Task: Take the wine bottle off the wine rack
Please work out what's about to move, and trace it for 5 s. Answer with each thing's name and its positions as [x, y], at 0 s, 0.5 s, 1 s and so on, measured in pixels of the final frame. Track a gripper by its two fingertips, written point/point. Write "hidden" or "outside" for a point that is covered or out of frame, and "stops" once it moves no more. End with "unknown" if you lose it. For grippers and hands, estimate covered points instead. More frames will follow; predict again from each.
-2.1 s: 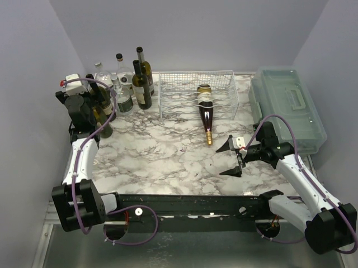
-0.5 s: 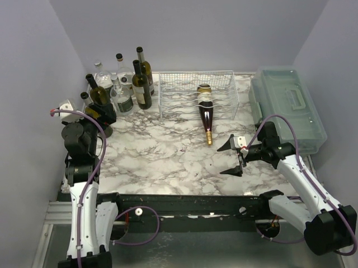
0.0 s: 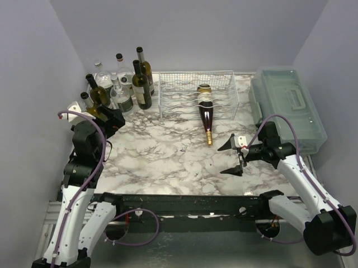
robot's left gripper: [102, 122]/[119, 110] [124, 129]/[142, 118] [148, 131]/[167, 124] [161, 133]/[180, 131] [148, 126]/[166, 127] [141, 129]/[160, 134] [136, 131]/[155, 136] [133, 130]/[153, 135] stops
robot's right gripper: [221, 172]/[218, 150] [221, 171]/[218, 150] [221, 171]/[219, 150] [219, 166]/[218, 146] [217, 152]/[224, 139] [204, 145]/[217, 135] [203, 132]/[220, 129] [204, 131]/[219, 130] [205, 131]/[216, 130] [205, 132]/[214, 131] [207, 132]/[213, 132]

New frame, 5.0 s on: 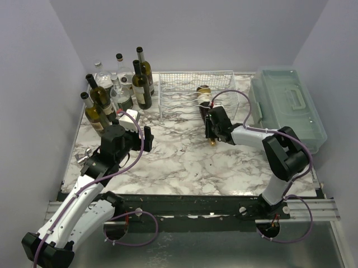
wine bottle with gold foil neck: [207, 111] [210, 116] [211, 119] [213, 126] [213, 130] [215, 132] [212, 137] [208, 142] [206, 149] [206, 152] [206, 153]
robot's left gripper: [133, 130]/[153, 136] [132, 130]/[153, 135] [132, 131]/[153, 136] [132, 131]/[153, 136] [134, 131]/[154, 137] [136, 131]/[155, 138] [140, 132]/[158, 141] [160, 142]/[172, 160] [185, 155]/[190, 178] [205, 147]/[211, 168] [219, 147]/[223, 168]
robot's right gripper: [207, 132]/[213, 132] [209, 136]/[216, 135] [212, 139]/[219, 138] [216, 146]/[223, 144] [219, 149]/[225, 147] [221, 152]/[227, 150] [221, 157]/[227, 154] [224, 159]/[229, 154] [227, 160]/[230, 153] [228, 162]/[230, 156] [228, 163]/[230, 156]

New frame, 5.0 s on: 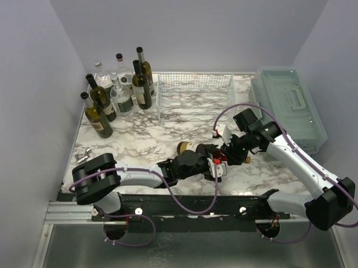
wine bottle with gold foil neck: [206, 153] [205, 154] [204, 154] [198, 156] [188, 157] [182, 160] [181, 160] [182, 160] [189, 156] [192, 154] [192, 153]
robot's left gripper: [219, 147]/[223, 167] [221, 148]/[224, 163] [220, 147]/[222, 158] [214, 149]/[216, 160] [204, 146]/[209, 157] [196, 145]/[203, 156] [195, 144]/[202, 154] [195, 144]/[203, 154] [198, 137]/[209, 154] [207, 129]/[215, 148] [211, 134]/[215, 142]
robot's right gripper: [228, 163]/[230, 156] [227, 163]/[229, 157] [225, 163]/[228, 155] [217, 149]/[223, 133] [220, 148]/[222, 127] [213, 144]/[213, 123] [209, 149]/[209, 134] [208, 143]/[208, 137] [207, 137]/[207, 132] [208, 134]/[208, 129] [207, 134]/[208, 129]

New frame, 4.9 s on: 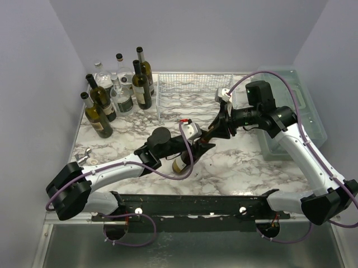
wine bottle with gold foil neck: [192, 153] [191, 153] [185, 154] [177, 152] [163, 141] [143, 132] [133, 123] [128, 119] [124, 115] [122, 114] [121, 113]
robot's left gripper: [211, 134]/[216, 144] [209, 134]/[213, 140] [199, 134]/[203, 140] [182, 129]/[187, 134] [160, 119]/[166, 122] [139, 109]/[145, 111] [125, 102]/[132, 103] [118, 96]/[125, 96] [113, 93]/[120, 93] [112, 92]/[119, 92] [94, 69]/[116, 68]
robot's right gripper: [207, 134]/[208, 128] [207, 138]/[208, 124] [217, 137]/[220, 116] [215, 154]/[219, 136] [216, 157]/[220, 139] [217, 155]/[222, 136] stops

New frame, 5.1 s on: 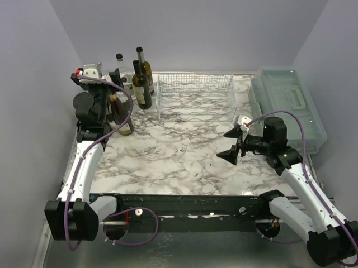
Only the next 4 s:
robot's left gripper: [93, 69]/[116, 68] [94, 76]/[118, 76] [116, 108]/[136, 111] [141, 135]/[157, 143] [141, 143]/[157, 153] [139, 141]/[155, 150] [135, 139]/[152, 146] stops
robot's right gripper: [217, 154]/[224, 135] [218, 152]/[226, 134] [225, 146]/[235, 131] [230, 129]/[242, 114] [238, 129]/[253, 116] [245, 123]/[263, 117] [247, 123]/[265, 119] stops

